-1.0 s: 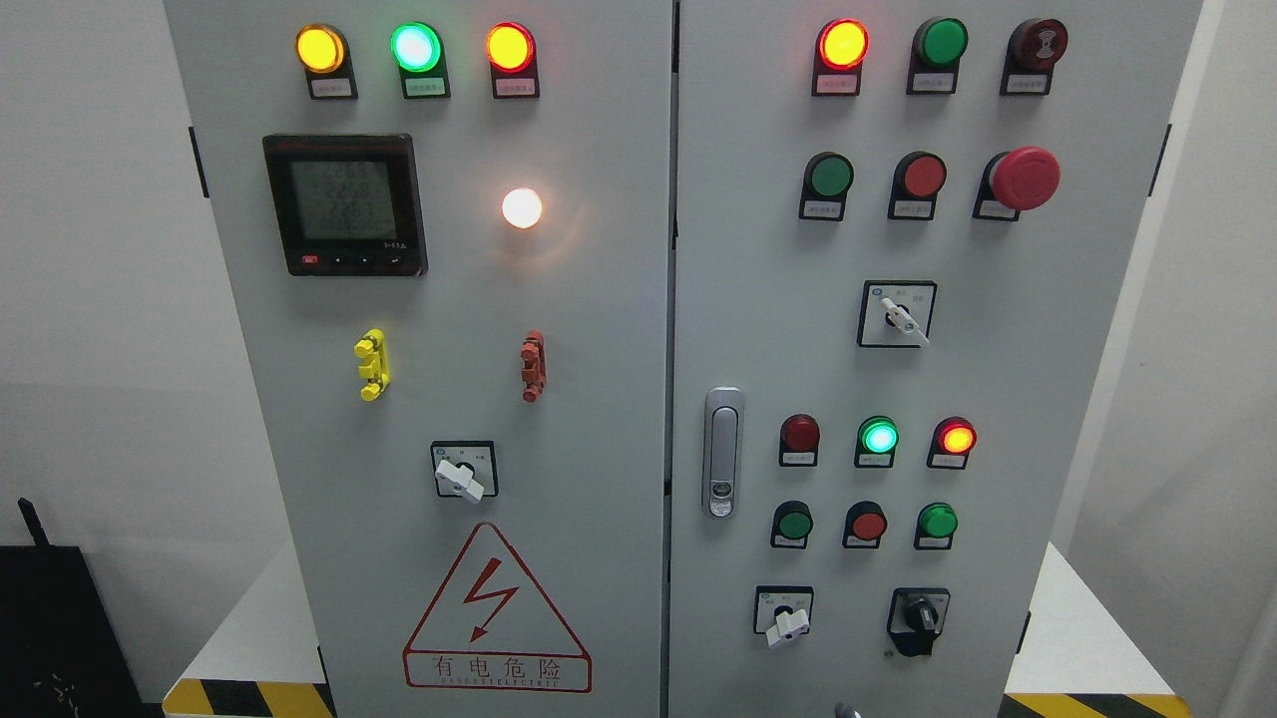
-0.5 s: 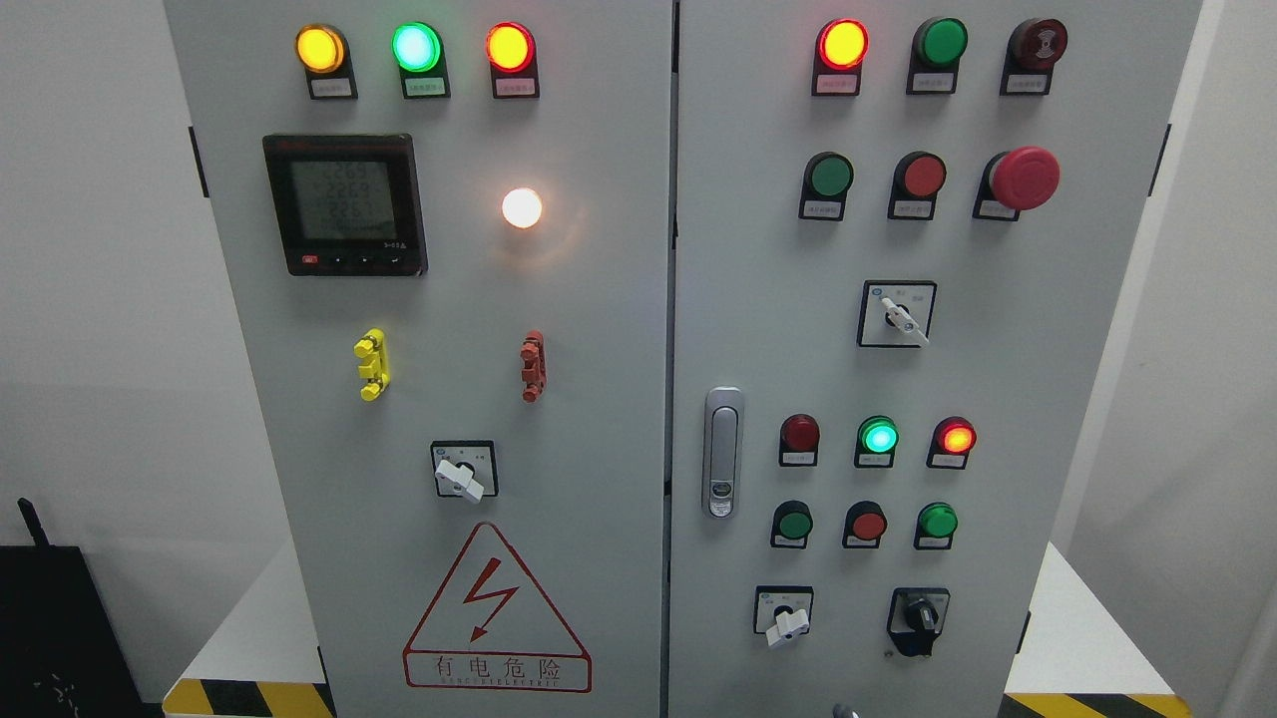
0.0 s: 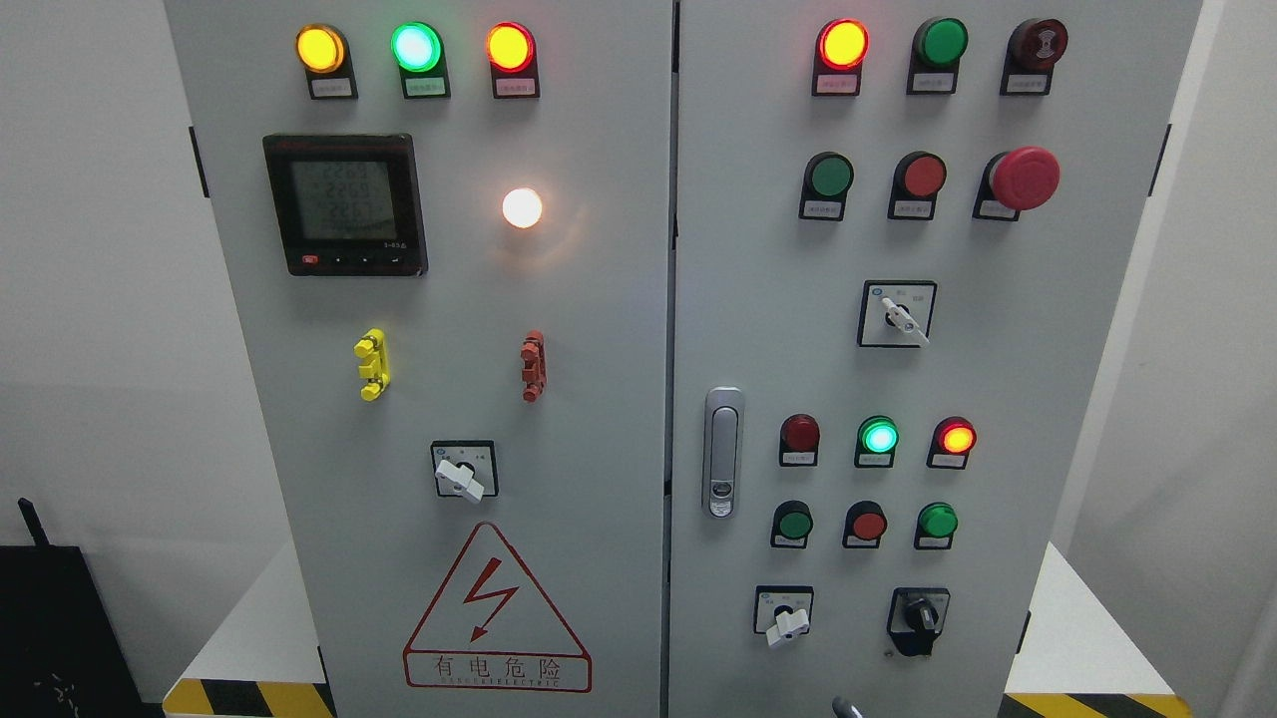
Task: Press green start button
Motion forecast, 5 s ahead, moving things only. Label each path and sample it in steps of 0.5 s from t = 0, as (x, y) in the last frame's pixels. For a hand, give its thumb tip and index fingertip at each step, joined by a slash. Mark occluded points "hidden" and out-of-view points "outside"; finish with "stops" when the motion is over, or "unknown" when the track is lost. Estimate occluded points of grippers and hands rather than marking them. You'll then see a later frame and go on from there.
robot hand: (826, 716)/(838, 702) (822, 716)/(832, 674) (826, 716)/(846, 646) (830, 716)/(856, 625) (826, 716)/(856, 608) (821, 700)/(860, 584) (814, 669)/(859, 557) (810, 656)/(850, 544) (794, 640)/(830, 541) (784, 636)/(816, 534) (768, 634)/(798, 533)

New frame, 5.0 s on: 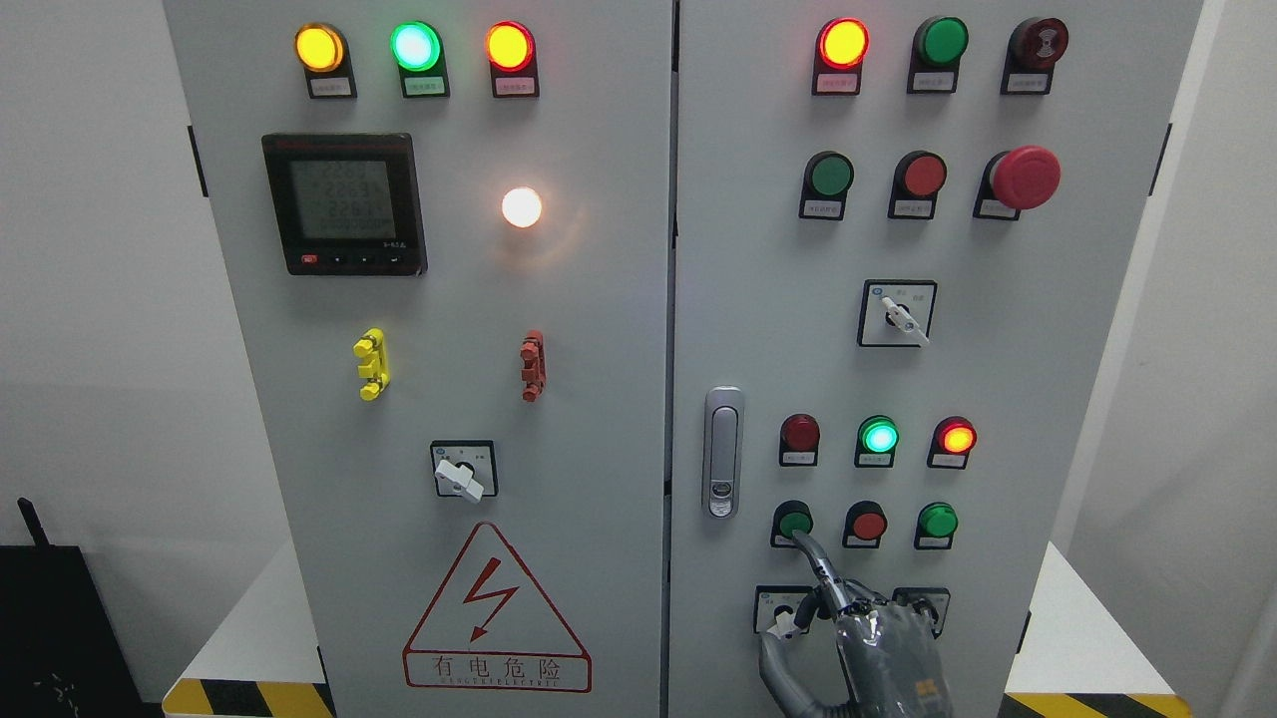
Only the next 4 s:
robot hand: (768, 634)/(798, 533) (764, 626)/(790, 525) (768, 622)/(794, 521) (763, 621)/(793, 522) (760, 622)/(790, 525) (772, 634)/(796, 534) (798, 646)/(826, 552) (814, 678)/(856, 580) (821, 703)/(863, 602)

